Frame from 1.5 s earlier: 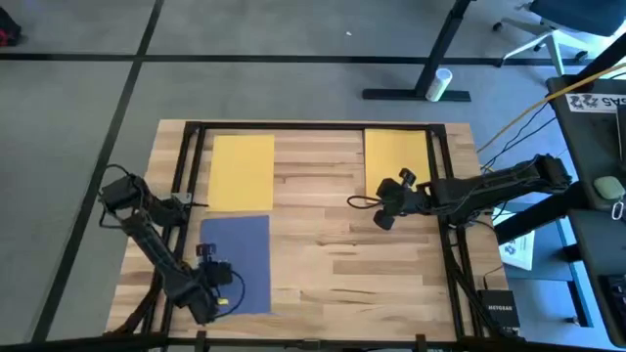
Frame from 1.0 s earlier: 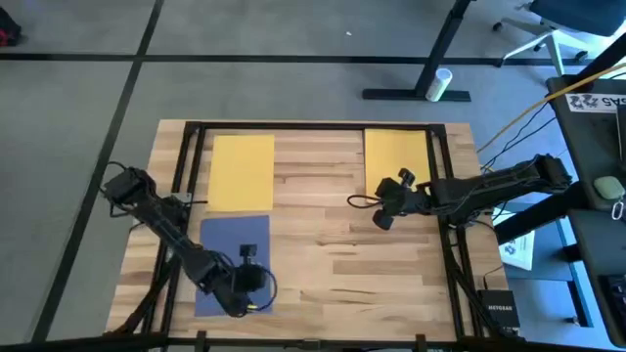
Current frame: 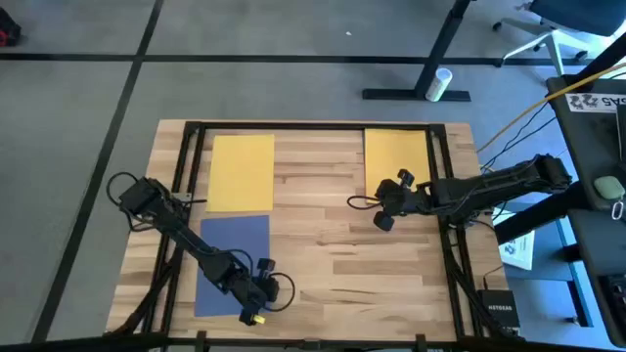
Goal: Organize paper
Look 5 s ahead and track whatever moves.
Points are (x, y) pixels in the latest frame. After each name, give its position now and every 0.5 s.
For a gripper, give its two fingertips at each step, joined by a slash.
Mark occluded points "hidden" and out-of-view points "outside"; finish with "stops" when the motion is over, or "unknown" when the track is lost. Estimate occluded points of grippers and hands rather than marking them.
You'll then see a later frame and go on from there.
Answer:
left gripper: (264, 305)/(266, 302) (258, 307)/(260, 304) (253, 310)/(255, 307) (249, 310)/(251, 308) (248, 309)/(250, 306) (247, 308)/(249, 305) (244, 309)/(246, 306) (241, 310)/(243, 307) (255, 301)/(257, 298) (283, 268)/(285, 265) (300, 234)/(300, 231)

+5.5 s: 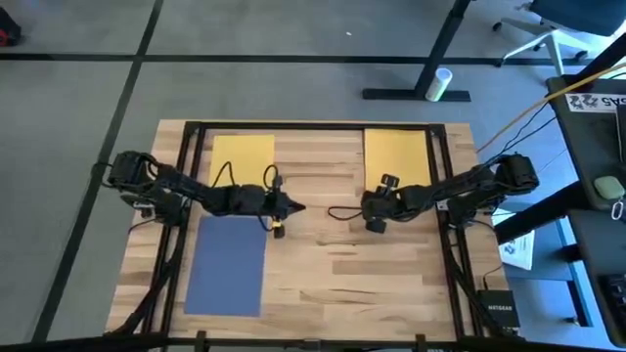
yellow paper sheet: (397, 168) (397, 168) (398, 168) (397, 168) (392, 171) (374, 175) (352, 179) (342, 181) stops
left gripper: (305, 208)/(305, 206) (305, 208)/(305, 206) (305, 208)/(305, 206) (305, 208)/(305, 206) (305, 208)/(305, 206) (309, 209)/(309, 207) (313, 211)/(313, 208) (319, 214)/(319, 210) (321, 213)/(321, 208) (323, 213)/(323, 204) (319, 218)/(324, 203)
right gripper: (374, 204)/(374, 200) (374, 203)/(374, 199) (375, 202)/(375, 199) (374, 202)/(374, 199) (370, 205)/(370, 202) (361, 206)/(361, 203) (351, 208)/(351, 205) (346, 208)/(346, 205) stops

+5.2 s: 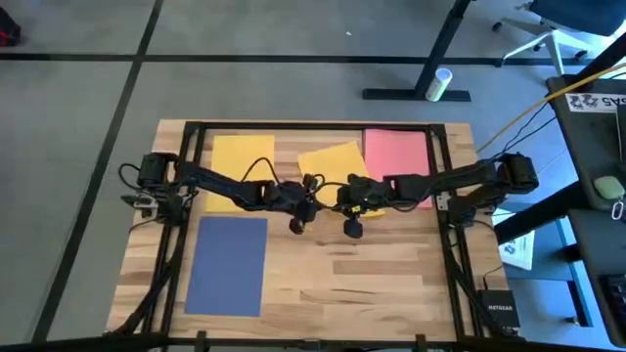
yellow paper sheet: (340, 182) (326, 184) (297, 179) (270, 172) (263, 172) (238, 171) (234, 170) stops
left gripper: (315, 221)/(324, 203) (294, 242)/(304, 205) (277, 238)/(279, 201) (255, 235)/(252, 198) (245, 234)/(245, 197) (232, 233)/(222, 196) (228, 232)/(219, 194) (226, 231)/(218, 193) (233, 228)/(223, 193) (252, 225)/(237, 194) (270, 221)/(251, 195)

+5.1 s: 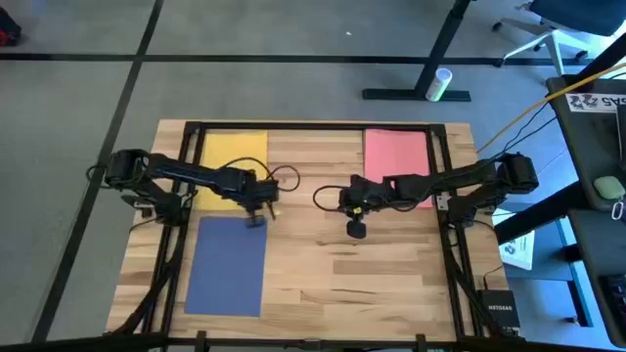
left gripper: (274, 220)/(254, 196) (281, 214)/(259, 192) (289, 207)/(263, 188) (294, 197)/(267, 182) (294, 172)/(267, 166) (292, 163)/(266, 161) (289, 162)/(264, 160) (289, 163)/(263, 161) (290, 184)/(266, 178) (272, 220)/(251, 204) (259, 232)/(240, 213)

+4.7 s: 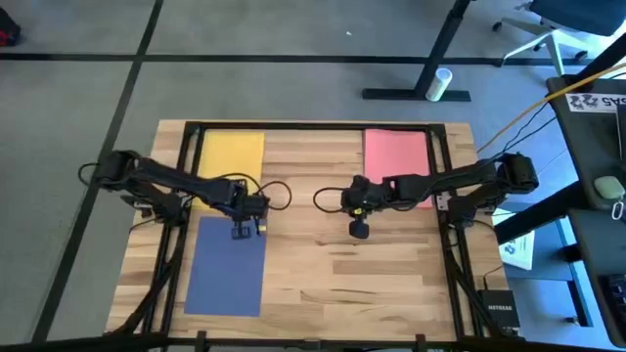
left gripper: (259, 235)/(241, 214) (258, 231)/(239, 211) (257, 227)/(237, 209) (256, 225)/(236, 207) (257, 224)/(236, 205) (256, 223)/(235, 204) (249, 222)/(232, 203) (246, 216)/(232, 199) (246, 214)/(233, 198) (250, 215)/(238, 202) (258, 217)/(250, 210)

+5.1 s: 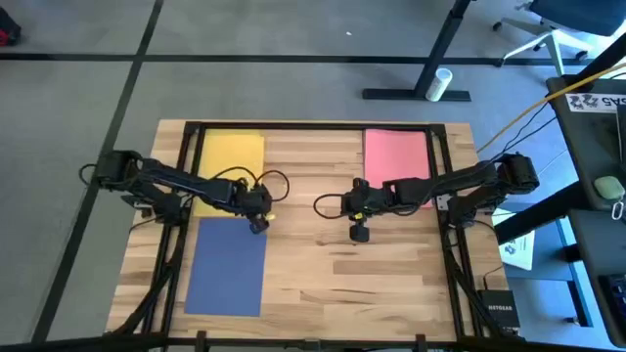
left gripper: (260, 217)/(252, 211) (254, 228)/(248, 224) (254, 223)/(248, 219) (251, 216)/(246, 212) (253, 217)/(247, 214) (257, 214)/(251, 211) (264, 205)/(259, 202) (268, 194)/(263, 192) (264, 189)/(259, 187) (269, 183)/(264, 181) (273, 179)/(268, 177)

